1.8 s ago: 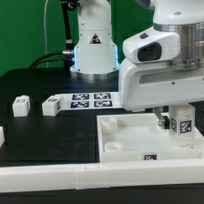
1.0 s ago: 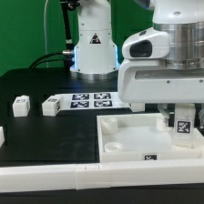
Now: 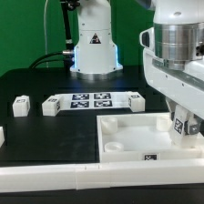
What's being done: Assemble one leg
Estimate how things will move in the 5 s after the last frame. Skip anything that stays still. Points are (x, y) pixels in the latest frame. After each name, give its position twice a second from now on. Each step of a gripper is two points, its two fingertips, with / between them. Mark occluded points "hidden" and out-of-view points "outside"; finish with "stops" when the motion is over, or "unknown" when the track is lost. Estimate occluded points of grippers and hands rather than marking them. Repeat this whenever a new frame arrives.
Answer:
gripper: (179, 123)/(190, 130) (169, 121)/(200, 133) (166, 121)/outside (162, 127)/(200, 120) (172, 125)/(190, 122) (173, 124)/(191, 124) (177, 122)/(191, 127) (172, 119)/(198, 130) (164, 124)/outside (167, 127)/(202, 121) (168, 130)/(195, 122)

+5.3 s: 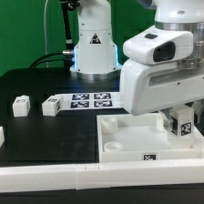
white table leg with tags: (181, 126) (181, 126) (182, 127) (183, 127) (183, 127) (182, 127) (182, 127) (182, 127) (184, 128) (173, 127) (168, 128)
white square tabletop: (148, 137) (148, 137) (148, 138) (148, 138) (148, 138) (148, 138) (148, 138) (147, 138) (149, 139) (137, 133) (134, 134)
gripper: (174, 128)/(190, 124) (173, 127)/(191, 126) (174, 124)/(192, 128) (177, 123)/(191, 129) (164, 123)/outside (167, 127)/outside (167, 133)/(193, 122) (173, 130)/(186, 125) (174, 128)/(192, 127) (168, 126)/(186, 130) (157, 123)/(173, 130)

